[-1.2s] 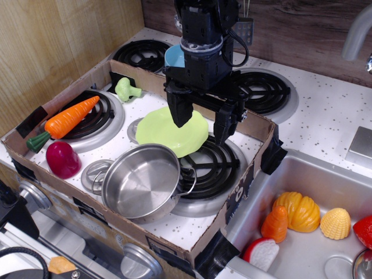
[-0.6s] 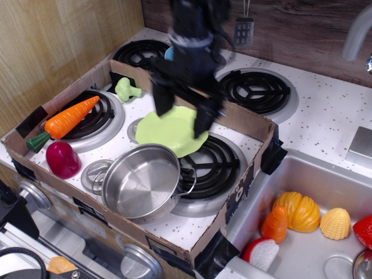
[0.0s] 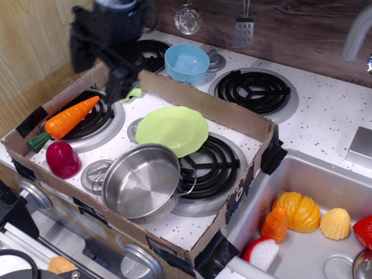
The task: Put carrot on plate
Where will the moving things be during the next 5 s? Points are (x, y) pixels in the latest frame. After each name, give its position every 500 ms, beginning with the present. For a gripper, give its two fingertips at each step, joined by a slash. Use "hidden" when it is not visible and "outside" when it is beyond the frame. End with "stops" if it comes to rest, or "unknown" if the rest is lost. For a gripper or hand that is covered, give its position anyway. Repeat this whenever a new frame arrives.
large orange carrot with green stem: (66, 122) (66, 122) (66, 122) (66, 122) (66, 122) (70, 125) (77, 95) (104, 81) (138, 91) (160, 110) (173, 121)
black robot gripper: (79, 72)/(110, 103) (42, 89)/(72, 121) (45, 99)/(71, 127) (47, 110)/(70, 133) (50, 120)/(69, 139) (57, 127)/(72, 143) (65, 96)/(78, 115) (92, 83)/(106, 101) (125, 93)/(140, 110) (146, 110)/(158, 127) (151, 101)/(165, 123)

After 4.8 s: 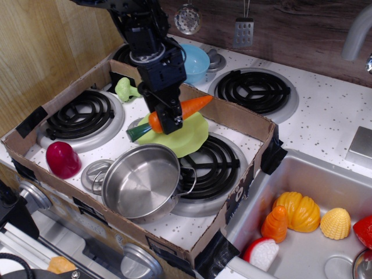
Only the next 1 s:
large orange carrot with green stem: (171, 117) (177, 127) (182, 136)
black robot gripper: (156, 117)/(167, 134) (144, 78)/(162, 105) (132, 39)/(156, 76)

